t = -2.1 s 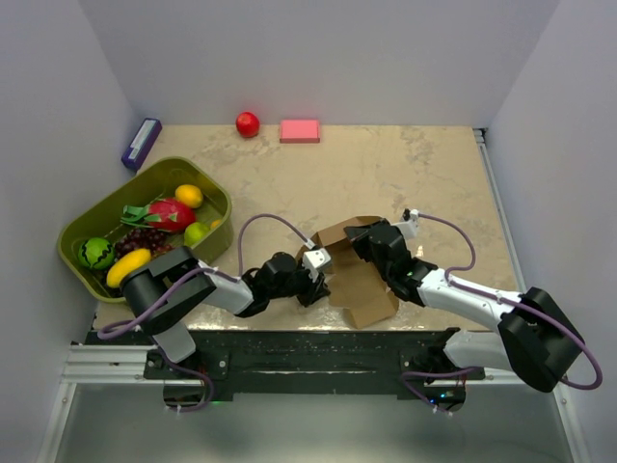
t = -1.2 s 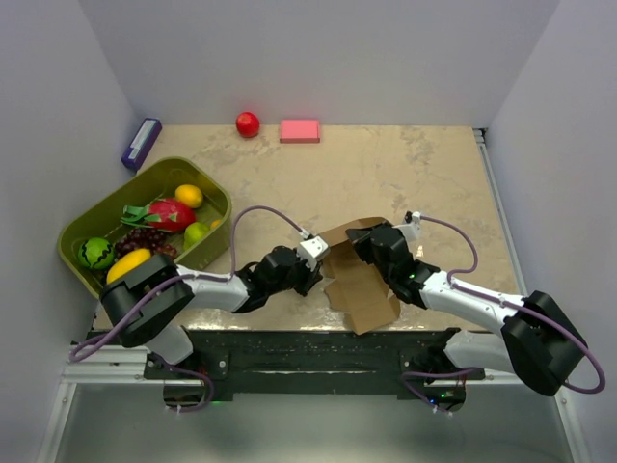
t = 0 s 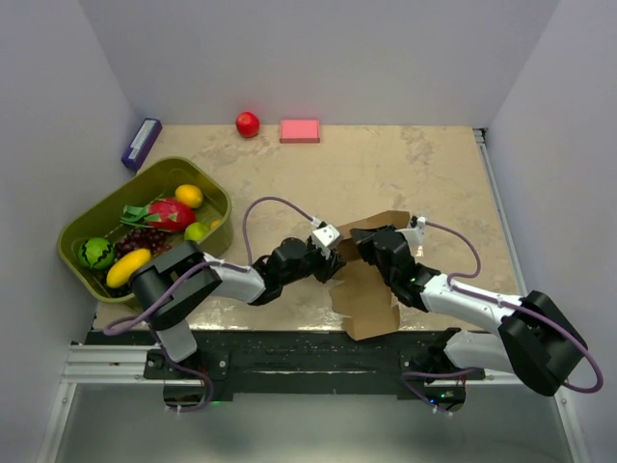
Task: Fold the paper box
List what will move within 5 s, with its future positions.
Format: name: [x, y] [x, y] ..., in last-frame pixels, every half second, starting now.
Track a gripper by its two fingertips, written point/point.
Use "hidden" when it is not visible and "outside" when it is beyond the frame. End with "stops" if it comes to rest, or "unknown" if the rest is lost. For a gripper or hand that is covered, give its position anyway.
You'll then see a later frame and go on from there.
brown cardboard box: [367, 270] [353, 271] [329, 261] [325, 269] [327, 269] [327, 269] [332, 270] [336, 270] [338, 269] [341, 268] [342, 266]
robot's left gripper: [341, 255]/[346, 261] [298, 233]/[313, 248] [257, 225]/[279, 234] [261, 238]/[281, 245] [254, 252]/[275, 257] [247, 260]/[267, 263] [272, 270]/[288, 277] [285, 267]/[300, 276] [290, 261]/[305, 270] [296, 257]/[313, 271] [300, 254]/[315, 268]
robot's right gripper: [352, 231]/[352, 231] [337, 234]/[337, 234] [315, 228]/[315, 228] [317, 238]/[317, 238] [320, 238]/[320, 238] stops

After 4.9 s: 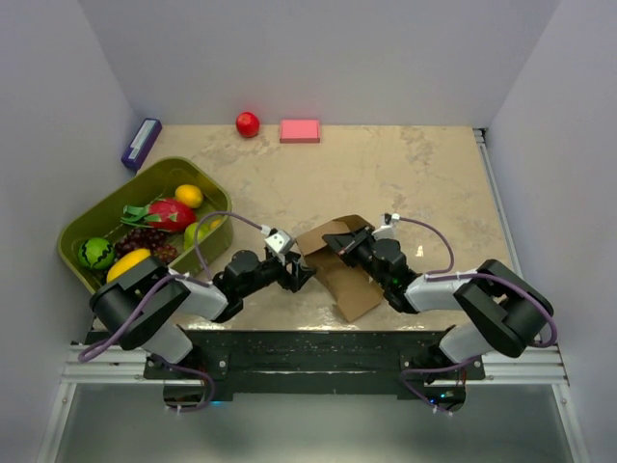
robot's left gripper: [300, 254]/[315, 268] [300, 260]/[315, 276] [298, 282]/[316, 291] [299, 277]/[318, 285] [293, 284]/[308, 291] [298, 281]/[307, 286] [307, 279]/[314, 284] [304, 269]/[325, 285] [277, 254]/[299, 268] [283, 260]/[300, 274] [298, 252]/[313, 266]

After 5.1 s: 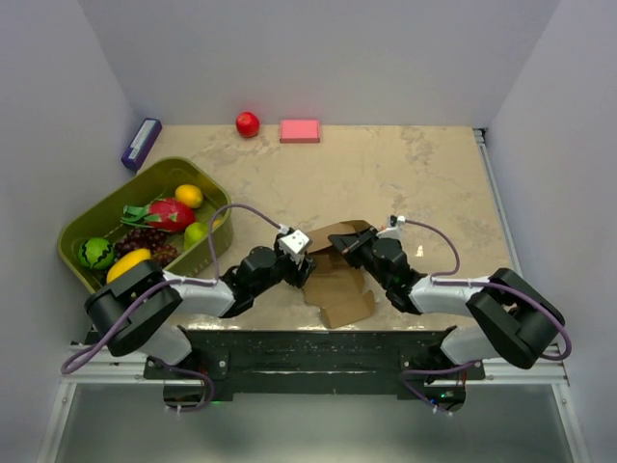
brown cardboard box: [336, 271] [336, 271] [329, 270] [314, 262] [305, 252] [302, 257] [300, 256] [297, 252] [297, 247] [301, 232] [304, 234]
robot's left gripper: [301, 249]/[316, 263] [301, 248]/[315, 260] [302, 248]/[307, 252] [301, 234]/[303, 235] [290, 226]/[292, 226] [293, 229]/[294, 230] [293, 228]/[294, 229] [288, 225]/[289, 226] [287, 224]/[288, 224] [285, 223]/[303, 233] [278, 192]/[300, 203]
robot's right gripper: [330, 237]/[330, 238] [330, 238]/[330, 238] [331, 237]/[331, 238] [331, 229]/[347, 237] [353, 231]/[378, 232] [345, 244]/[365, 243] [348, 253]/[354, 252] [351, 252]/[351, 252] [350, 252]/[350, 252] [351, 245]/[351, 245] [344, 249]/[365, 244]

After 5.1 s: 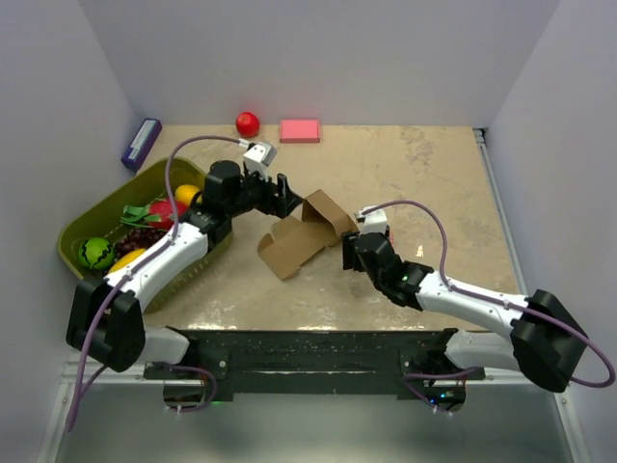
brown cardboard box: [305, 234] [306, 237] [308, 241] [310, 245] [311, 246] [313, 249] [321, 257] [319, 256] [317, 258] stops
robot's left gripper: [280, 188]/[301, 199] [297, 172]/[315, 179] [304, 186]/[321, 191] [308, 212]/[324, 218] [305, 203]/[322, 210] [315, 207]/[327, 212] [304, 221]/[319, 227] [293, 218]/[312, 224] [290, 212]/[307, 217] [294, 216]/[305, 219] [293, 216]/[302, 218]
robot's right gripper: [344, 249]/[367, 244] [327, 223]/[349, 225] [319, 228]/[338, 235] [326, 224]/[345, 231] [333, 233]/[353, 240] [330, 232]/[348, 238] [319, 229]/[337, 232] [323, 227]/[346, 231] [324, 223]/[345, 227] [323, 223]/[333, 226] [322, 223]/[325, 226]

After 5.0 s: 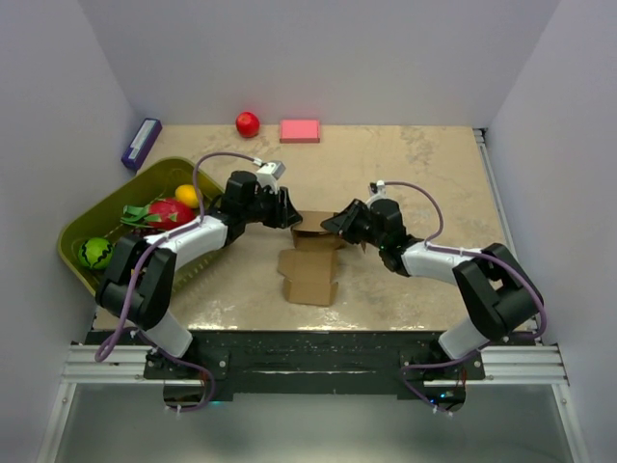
brown cardboard box: [313, 258] [313, 259] [313, 259] [314, 259] [317, 260] [321, 262] [325, 263] stops
robot's left gripper: [293, 216]/[302, 218] [296, 217]/[304, 220] [296, 217]/[304, 220] [296, 218]/[304, 220] [296, 218]/[303, 220] [294, 213]/[304, 216] [295, 216]/[307, 220] [301, 226]/[310, 229] stops
robot's right gripper: [322, 224]/[325, 225] [333, 225]/[343, 228] [331, 265]/[335, 265] [340, 271]/[343, 271] [336, 270]/[349, 269] [350, 243]/[358, 244] [349, 237]/[354, 238] [351, 239]/[354, 240] [344, 238]/[348, 238] [354, 236]/[358, 236] [353, 242]/[354, 242]

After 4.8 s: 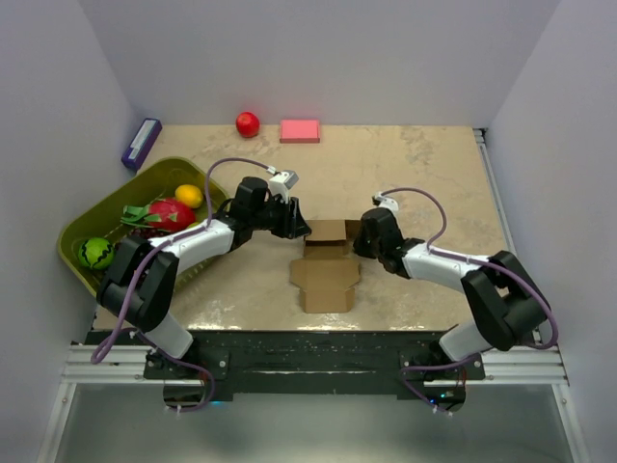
robot's left gripper: [303, 228]/[311, 231] [303, 228]/[311, 231] [303, 228]/[311, 231] [303, 227]/[310, 230] [303, 227]/[310, 230] [303, 228]/[310, 230] [306, 227]/[313, 230] [307, 224]/[314, 228] [290, 199]/[309, 211] [325, 235]/[337, 247] [330, 267]/[339, 275]
robot's right gripper: [355, 243]/[356, 243] [344, 240]/[345, 240] [339, 245]/[339, 245] [342, 241]/[357, 242] [361, 245]/[381, 247] [367, 246]/[386, 248] [369, 250]/[369, 250] [355, 251]/[355, 251] [361, 250]/[361, 250] stops

